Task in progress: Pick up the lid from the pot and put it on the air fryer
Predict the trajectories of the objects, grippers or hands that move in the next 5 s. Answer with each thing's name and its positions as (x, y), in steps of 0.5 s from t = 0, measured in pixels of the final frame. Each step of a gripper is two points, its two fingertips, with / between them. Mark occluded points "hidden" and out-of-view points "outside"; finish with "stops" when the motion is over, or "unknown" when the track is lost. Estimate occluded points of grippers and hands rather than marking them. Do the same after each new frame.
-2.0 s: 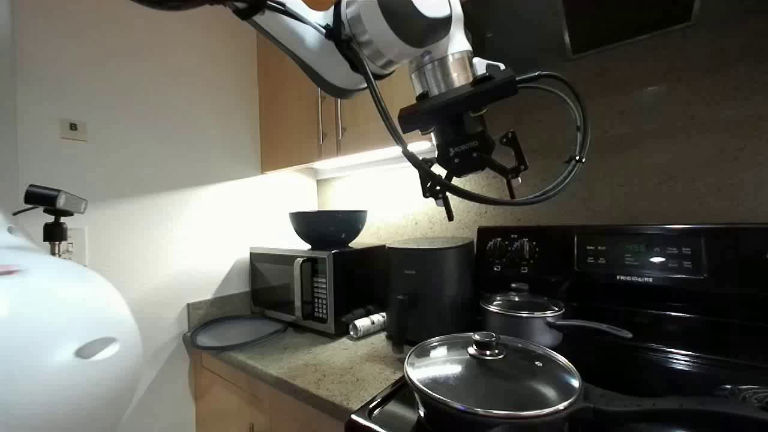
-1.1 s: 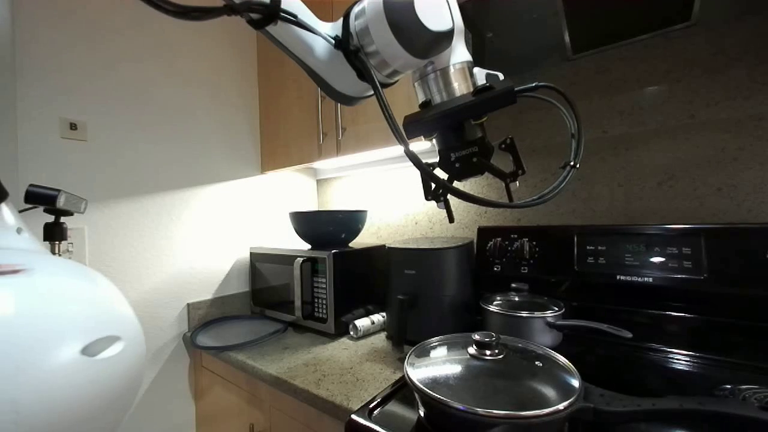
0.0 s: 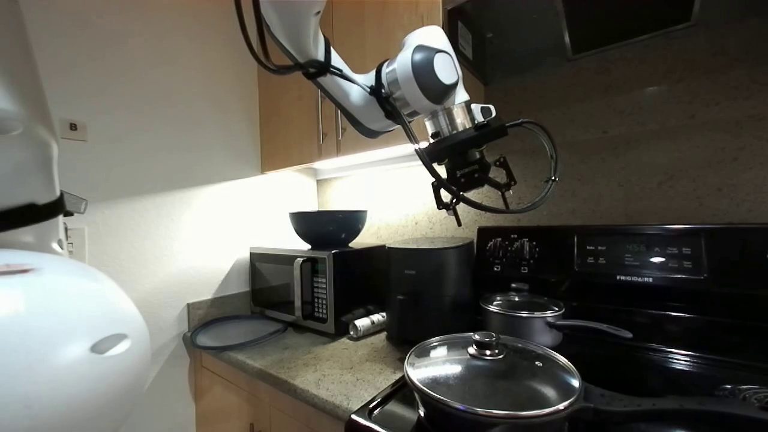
gripper: (507, 211)/(463, 225) (511, 221)/(470, 234) (513, 237)/(476, 248) (515, 241)/(478, 252) (514, 269)/(478, 277) (520, 278)/(484, 286) (516, 283)/(479, 289) (535, 295)/(499, 299) (533, 295)/(498, 298) (531, 292)/(497, 292) (536, 296)/(504, 293)

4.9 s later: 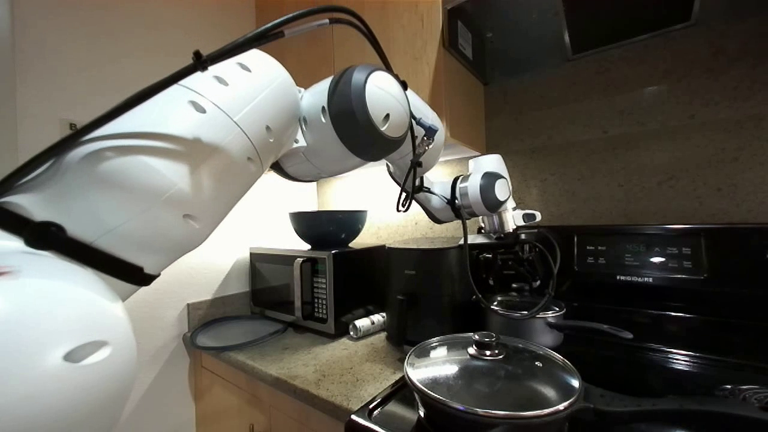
gripper: (535, 296)/(502, 293) (539, 290)/(509, 288) (536, 291)/(514, 289) (539, 290)/(508, 287) (537, 294)/(509, 292) (533, 291)/(517, 290) (534, 291)/(519, 290) (540, 291)/(513, 289) stops

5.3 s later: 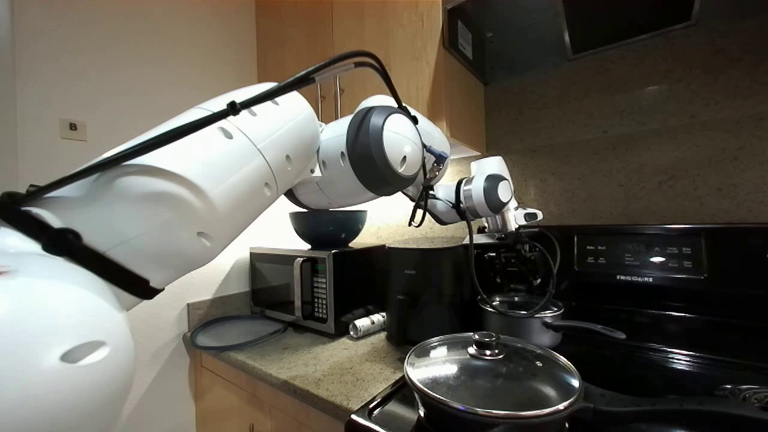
small glass lid: (521, 302) (521, 302) (521, 302) (521, 302) (521, 302) (521, 302) (521, 302) (520, 299) (519, 293) (510, 265) (495, 237)
gripper: (537, 293)/(509, 291) (532, 292)/(516, 290) (534, 292)/(515, 291) (538, 289)/(506, 286) (534, 291)/(511, 289) (536, 286)/(503, 284) (530, 291)/(506, 289) (528, 293)/(511, 291) (527, 284)/(511, 283) (520, 253)/(504, 253) (505, 227)/(488, 228)

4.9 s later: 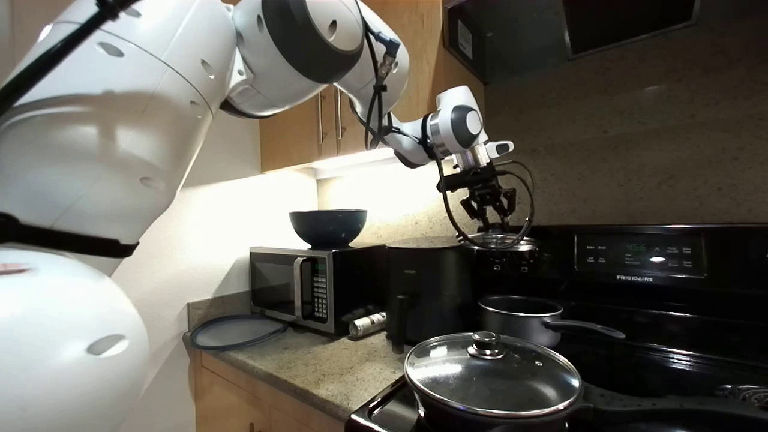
small glass lid: (498, 240) (475, 221) (453, 221) (433, 230) (421, 236) (424, 238) (433, 238) stops
gripper: (507, 230)/(491, 232) (483, 211)/(468, 214) (459, 209)/(444, 213) (441, 219)/(427, 222) (428, 226)/(414, 228) (428, 230)/(414, 231) (441, 229)/(427, 230) (444, 229)/(430, 229) (442, 229)/(428, 230) (450, 229)/(423, 232) (450, 229)/(423, 232)

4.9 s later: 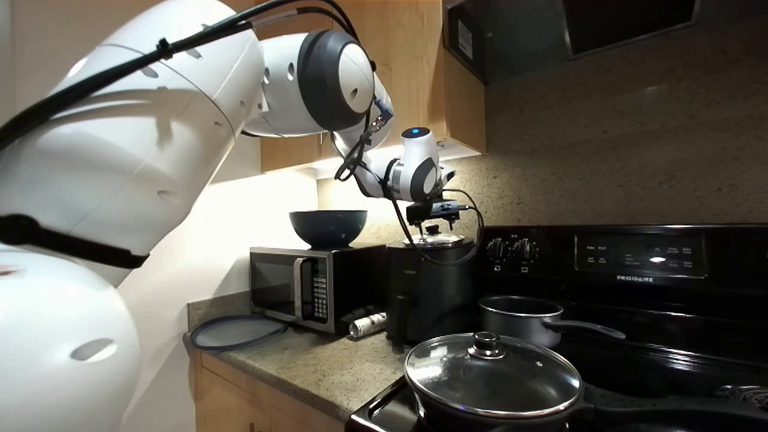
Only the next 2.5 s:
gripper: (450, 229)/(423, 232) (450, 229)/(423, 232) (452, 225)/(424, 229) (452, 217)/(425, 222) (459, 211)/(431, 217) (501, 216)/(471, 228)

